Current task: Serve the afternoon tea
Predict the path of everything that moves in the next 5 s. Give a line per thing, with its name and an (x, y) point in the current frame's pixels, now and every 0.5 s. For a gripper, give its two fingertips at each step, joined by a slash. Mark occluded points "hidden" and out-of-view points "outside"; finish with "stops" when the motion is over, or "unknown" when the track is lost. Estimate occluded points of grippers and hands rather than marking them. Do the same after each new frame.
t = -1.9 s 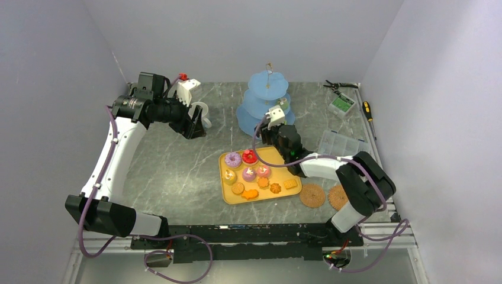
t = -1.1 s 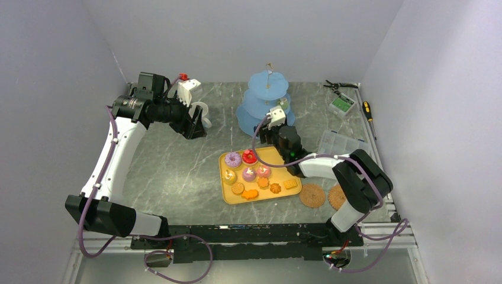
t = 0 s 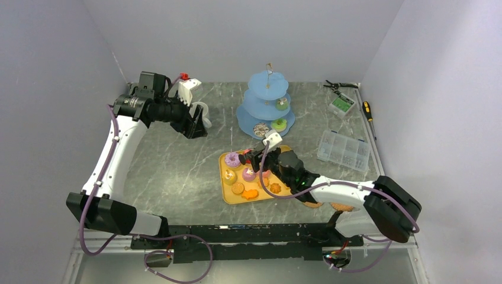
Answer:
pink cupcake: (264, 171) (264, 171) (264, 171) (266, 166) (277, 121) (275, 116) (271, 111) stops
robot's left gripper: (195, 123)/(207, 134) (195, 123)/(207, 133) (195, 123)/(208, 133) (195, 123)/(208, 133) (195, 123)/(208, 133) (195, 123)/(208, 133) (195, 123)/(208, 134) (195, 123)/(208, 134) (195, 123)/(208, 133) (196, 123)/(208, 133) (203, 109)/(215, 117)
robot's right gripper: (247, 154)/(260, 146) (251, 156)/(264, 148) (263, 163)/(276, 156) (264, 164)/(273, 159) (280, 118)/(290, 115) (276, 109)/(285, 106) (271, 105)/(280, 102) (268, 106)/(281, 102) (268, 101)/(283, 96) (253, 142)/(266, 132) (253, 167)/(264, 156)

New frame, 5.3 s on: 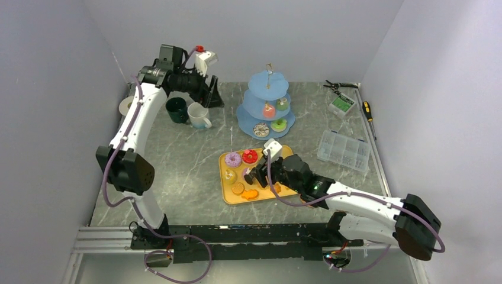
robot's left gripper: (213, 96)/(224, 105) (235, 86)/(243, 96) (259, 74)/(263, 86) (267, 71)/(270, 82) (272, 76)/(273, 82) (273, 76)/(273, 77) (270, 76)/(271, 77) (269, 76)/(270, 77) (264, 76)/(266, 77) (255, 62)/(266, 76) (260, 68)/(264, 81)
robot's right gripper: (252, 172)/(262, 162) (247, 171)/(255, 163) (249, 170)/(256, 164) (252, 169)/(258, 164) (254, 169)/(259, 165) (254, 169)/(260, 164) (257, 167)/(263, 162) (263, 162)/(270, 158) stops

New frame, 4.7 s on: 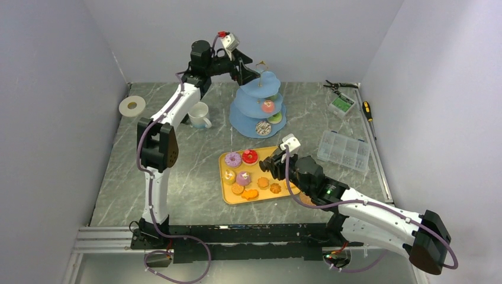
robot's left gripper: (253, 62)/(261, 75) (264, 68)/(266, 80) (265, 74)/(266, 76) (266, 71)/(266, 71) (272, 72)/(272, 72) (264, 66)/(264, 66) (263, 68)/(263, 68) (254, 65)/(270, 72) (242, 69)/(252, 79) (256, 76)/(258, 86) (259, 80)/(258, 89)

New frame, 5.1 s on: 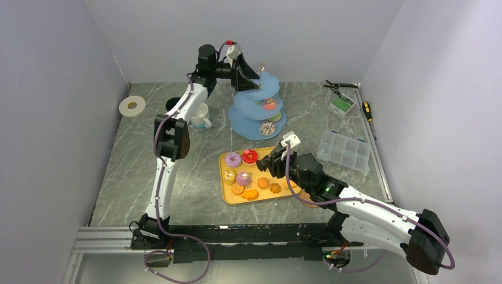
robot's left gripper: (260, 79)/(259, 88) (264, 81)/(264, 83) (267, 78)/(267, 78) (270, 76)/(270, 76) (265, 72)/(265, 72) (257, 73)/(263, 75) (246, 70)/(264, 78) (208, 75)/(228, 84) (199, 78)/(219, 87) (195, 71)/(215, 80) (197, 71)/(216, 81)
robot's right gripper: (264, 159)/(271, 155) (264, 159)/(271, 155) (264, 159)/(271, 155) (266, 159)/(273, 155) (269, 161)/(275, 157) (269, 161)/(275, 157) (264, 159)/(272, 154) (253, 154)/(263, 147) (249, 154)/(261, 146) stops

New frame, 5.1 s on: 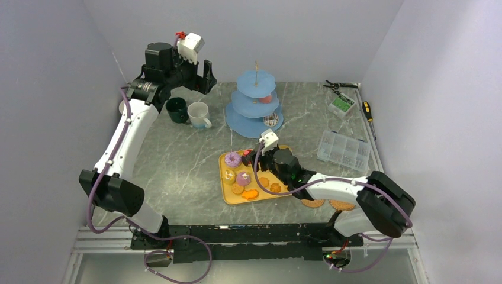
red-topped tart: (249, 156) (253, 144) (258, 133) (256, 128) (256, 125) stops
robot's left gripper: (197, 71)/(216, 81) (197, 71)/(216, 81) (196, 70)/(216, 80) (196, 70)/(216, 80) (195, 71)/(214, 82) (193, 72)/(213, 83) (191, 72)/(211, 82) (190, 73)/(210, 82) (188, 76)/(208, 85) stops
robot's right gripper: (248, 155)/(261, 147) (248, 154)/(259, 147) (259, 131)/(269, 126) (256, 129)/(265, 124) (255, 125)/(264, 121) (254, 124)/(267, 118) (253, 126)/(266, 120) (253, 139)/(265, 132) (245, 173)/(254, 162) (245, 176)/(254, 166) (246, 176)/(254, 167)

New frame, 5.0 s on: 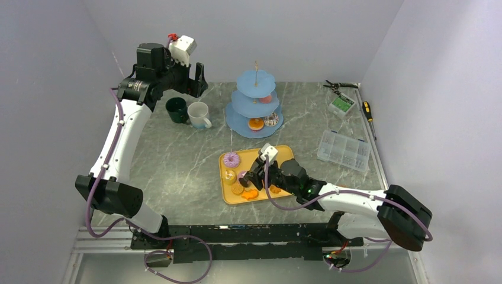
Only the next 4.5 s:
purple cupcake: (245, 178) (251, 144) (259, 114) (259, 105) (261, 102) stops
robot's right gripper: (246, 175)/(254, 167) (248, 158)/(256, 150) (262, 110)/(271, 104) (258, 105)/(266, 100) (262, 102)/(271, 98) (259, 101)/(272, 95) (260, 103)/(275, 95) (240, 151)/(251, 139) (230, 170)/(240, 158) (230, 175)/(237, 166)

